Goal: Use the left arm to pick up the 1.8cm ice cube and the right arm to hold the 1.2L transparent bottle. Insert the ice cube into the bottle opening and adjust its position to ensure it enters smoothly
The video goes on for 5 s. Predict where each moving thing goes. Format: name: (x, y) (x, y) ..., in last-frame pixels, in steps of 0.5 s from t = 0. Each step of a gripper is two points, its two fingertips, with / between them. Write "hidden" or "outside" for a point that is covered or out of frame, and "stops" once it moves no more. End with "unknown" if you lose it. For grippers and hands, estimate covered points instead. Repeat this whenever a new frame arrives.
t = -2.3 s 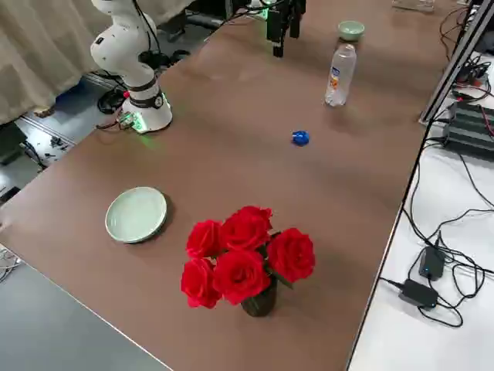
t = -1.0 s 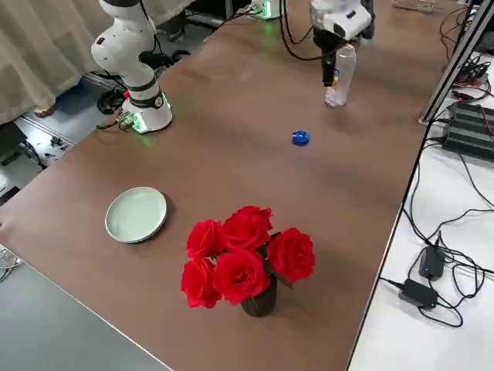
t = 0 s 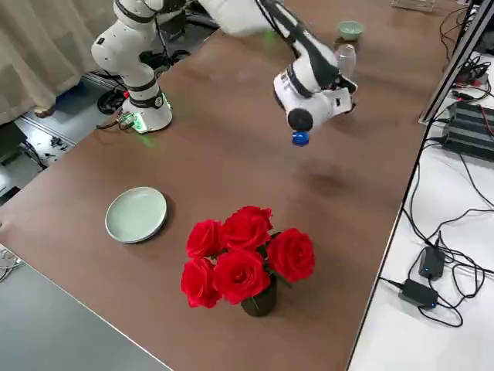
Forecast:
small clear ice cube: (351, 31) (351, 31) (351, 31) (351, 31) (351, 31) (351, 31) (351, 31) (351, 31) (351, 30) (352, 27) (356, 18)
left gripper: (348, 104)/(324, 91) (348, 100)/(325, 89) (348, 96)/(327, 87) (348, 94)/(327, 85) stops

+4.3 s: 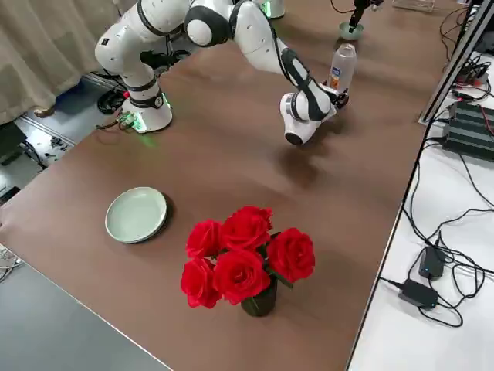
small clear ice cube: (351, 30) (354, 21) (358, 13) (357, 8) (355, 5) (353, 2) (352, 15) (351, 28) (350, 38) (350, 41) (349, 43)
right gripper: (350, 32)/(352, 29) (354, 23)/(355, 19) (357, 14)/(359, 10) (356, 9)/(358, 6) (354, 6)/(356, 3) (352, 2)/(354, 0) (351, 15)/(353, 13) (350, 28)/(353, 26) (349, 38)/(352, 35) (349, 41)/(351, 37) (348, 42)/(351, 38)

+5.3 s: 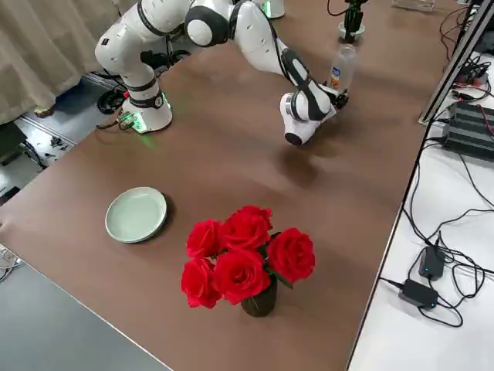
left gripper: (347, 90)/(327, 83) (349, 93)/(326, 85) (350, 97)/(326, 88) (354, 101)/(329, 92) (351, 106)/(328, 94) (338, 112)/(324, 94) (310, 110)/(309, 88) (281, 99)/(290, 75) (261, 85)/(276, 63) (263, 83)/(280, 62) (265, 82)/(285, 61)
right gripper: (348, 43)/(351, 38) (353, 30)/(355, 24) (357, 19)/(359, 12) outside outside outside outside outside outside outside outside

